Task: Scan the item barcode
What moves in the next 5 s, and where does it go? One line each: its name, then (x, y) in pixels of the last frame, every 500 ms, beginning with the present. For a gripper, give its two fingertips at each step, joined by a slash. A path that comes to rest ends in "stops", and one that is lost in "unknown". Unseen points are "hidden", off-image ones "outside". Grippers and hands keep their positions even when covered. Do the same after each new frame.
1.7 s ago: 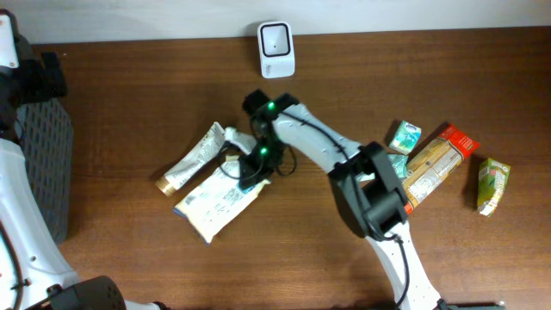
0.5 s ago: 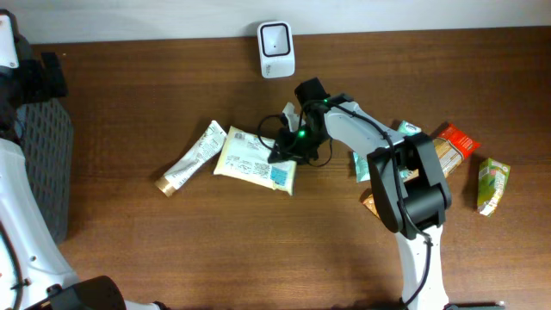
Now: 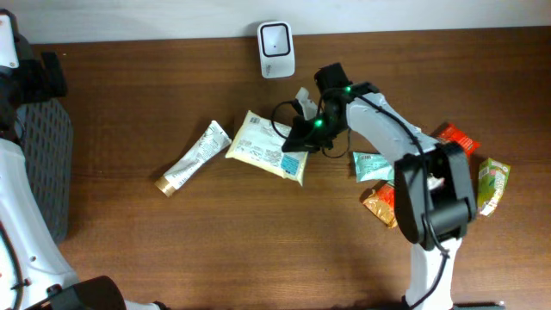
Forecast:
pale yellow snack bag: (268, 148) (301, 72) (309, 48) (311, 38) (329, 59) (357, 101) (385, 144) (382, 141) (380, 138) stops
right gripper: (283, 150)/(288, 145) (313, 90)/(321, 87) (316, 60)/(324, 56) (312, 38)/(319, 33) (335, 55)/(342, 53) (375, 99)/(384, 100) (416, 143)/(425, 148) (337, 149)/(344, 145) (258, 156)/(264, 143) (196, 154)/(201, 137) (212, 143)/(222, 138)

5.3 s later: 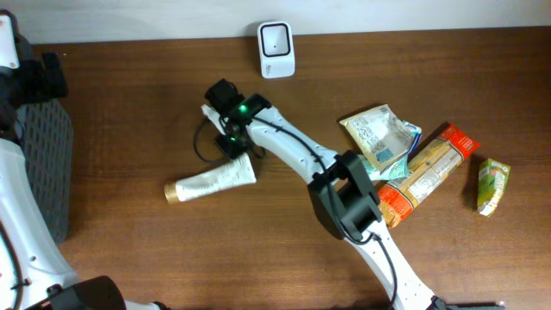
white tube with gold cap: (212, 181) (213, 187) (228, 157) (243, 127) (300, 70) (293, 31) (273, 36) (307, 116) (342, 167) (349, 177) (349, 177)
right gripper: (233, 158)/(241, 154) (223, 189)/(231, 180) (233, 162)/(242, 152) (244, 135)/(252, 123) (304, 84)/(314, 71) (293, 37)/(305, 30) (267, 35)/(279, 31) (296, 124)/(315, 118) (310, 169)/(345, 160) (335, 179)/(377, 170) (362, 180)/(409, 172)

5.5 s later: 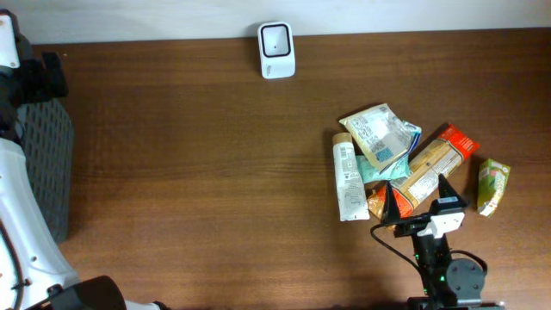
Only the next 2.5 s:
left gripper: (0, 57)/(50, 54) (0, 57)/(50, 54) (72, 112)/(152, 111) (99, 142)/(168, 145) (125, 172)/(185, 178) (141, 190)/(195, 198)

